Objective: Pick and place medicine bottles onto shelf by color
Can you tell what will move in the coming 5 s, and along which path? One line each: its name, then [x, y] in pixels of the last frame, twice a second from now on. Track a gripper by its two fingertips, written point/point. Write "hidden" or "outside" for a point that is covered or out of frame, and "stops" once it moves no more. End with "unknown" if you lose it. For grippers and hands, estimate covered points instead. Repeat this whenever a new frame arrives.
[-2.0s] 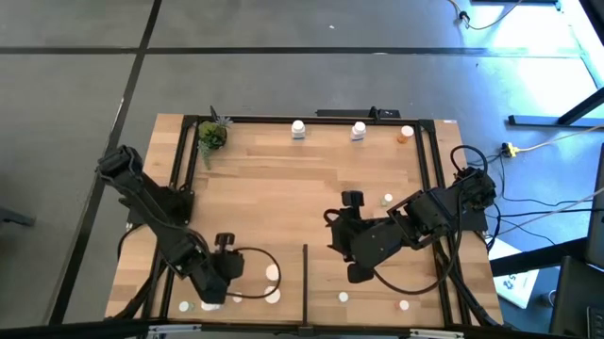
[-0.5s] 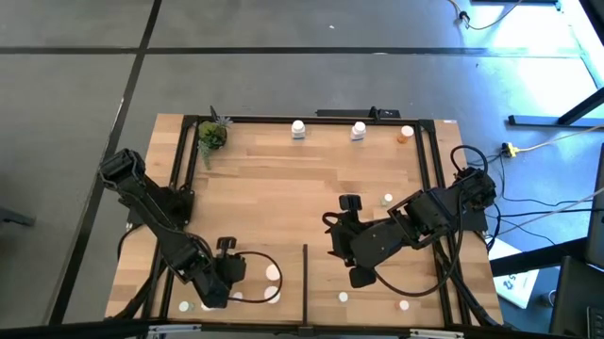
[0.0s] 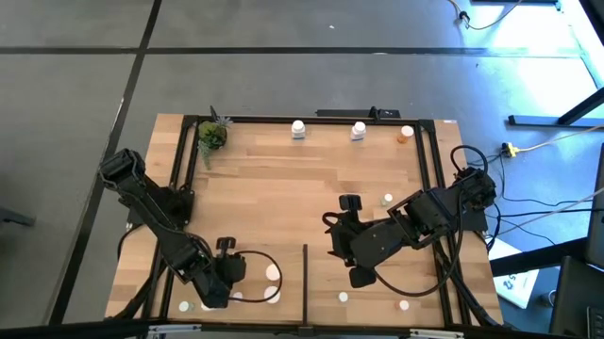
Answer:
robot's left gripper: [240, 273]/[239, 280] [237, 273]/[237, 280] [238, 272]/[237, 280] [238, 269]/[237, 284] [238, 267]/[237, 286] [232, 262]/[230, 282] [229, 243]/[228, 263] [237, 220]/[240, 238] stops
robot's right gripper: [329, 252]/[326, 234] [329, 252]/[326, 234] [329, 252]/[326, 234] [329, 252]/[326, 234] [329, 252]/[326, 234] [329, 252]/[326, 234] [329, 252]/[326, 234] [329, 252]/[326, 234] [326, 255]/[323, 236] [341, 216]/[347, 201] [355, 265]/[353, 250]

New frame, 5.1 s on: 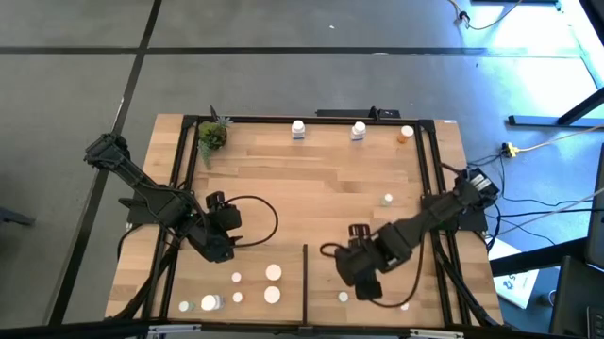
robot's right gripper: [354, 274]/[352, 258] [354, 294]/[351, 278] [350, 293]/[348, 278] [352, 295]/[350, 280] [353, 299]/[350, 284] [350, 296]/[347, 281] [348, 294]/[346, 282] [347, 302]/[341, 285] [349, 302]/[340, 287] [349, 302]/[339, 288] [345, 304]/[336, 290]

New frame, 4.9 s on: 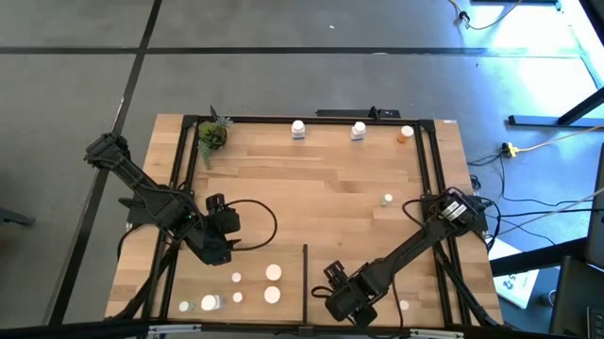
robot's left gripper: [238, 221]/[240, 240] [237, 224]/[238, 243] [236, 238]/[234, 258] [234, 240]/[231, 260] [234, 241]/[231, 260] [231, 245]/[227, 265] [233, 242]/[230, 262] [234, 238]/[232, 259] stops
robot's right gripper: [345, 304]/[336, 290] [342, 301]/[338, 294] [340, 299]/[337, 293] [335, 299]/[332, 292] [343, 287]/[340, 280] [342, 264]/[339, 257] [309, 216]/[308, 208] [291, 199]/[291, 192] [296, 204]/[297, 198] [305, 205]/[306, 199] [304, 205]/[306, 199]

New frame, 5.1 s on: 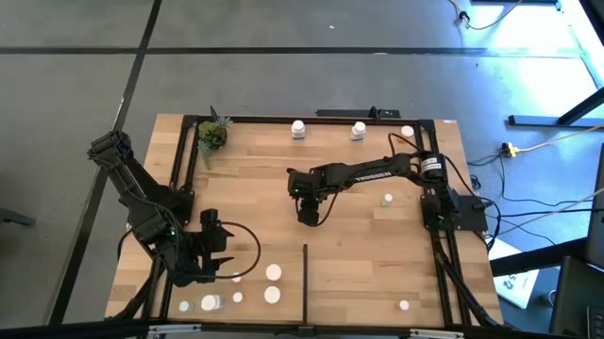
robot's left gripper: [234, 238]/[233, 258] [234, 238]/[233, 258] [234, 238]/[233, 258] [234, 238]/[233, 258] [236, 231]/[238, 250] [238, 226]/[240, 246] [251, 210]/[252, 230] [281, 194]/[282, 213] [306, 191]/[306, 209] stops
robot's right gripper: [304, 205]/[306, 198] [303, 207]/[306, 196] [300, 206]/[303, 194] [300, 205]/[302, 193] [290, 190]/[292, 177] [293, 197]/[294, 182] [316, 199]/[318, 182] [343, 210]/[343, 191] [354, 218]/[352, 198] stops

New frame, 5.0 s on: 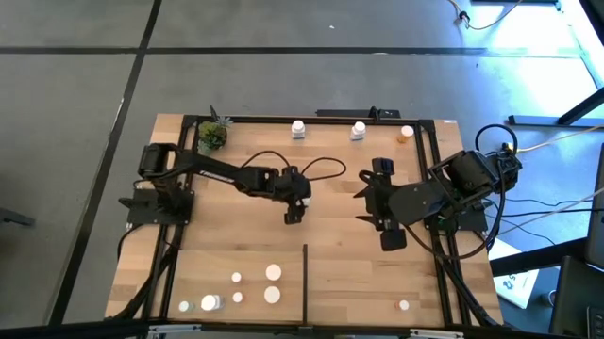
small white bottle with green label: [306, 203] [306, 203] [306, 203] [306, 202] [306, 204] [289, 208] [259, 222] [226, 245] [199, 266] [188, 278] hidden
robot's left gripper: [306, 191]/[307, 207] [307, 192]/[308, 207] [309, 195]/[309, 210] [309, 196]/[309, 206] [309, 200]/[309, 206] [298, 202]/[298, 208] [268, 217]/[269, 223] [233, 241]/[233, 248] [204, 263]/[204, 270] [195, 275]/[195, 282] [194, 274]/[195, 281]
robot's right gripper: [357, 218]/[355, 199] [357, 217]/[355, 198] [357, 217]/[355, 198] [357, 217]/[355, 198] [357, 217]/[355, 198] [358, 217]/[355, 198] [358, 217]/[355, 198] [356, 218]/[354, 199] [356, 223]/[353, 204] [352, 225]/[348, 205] [354, 234]/[349, 214]

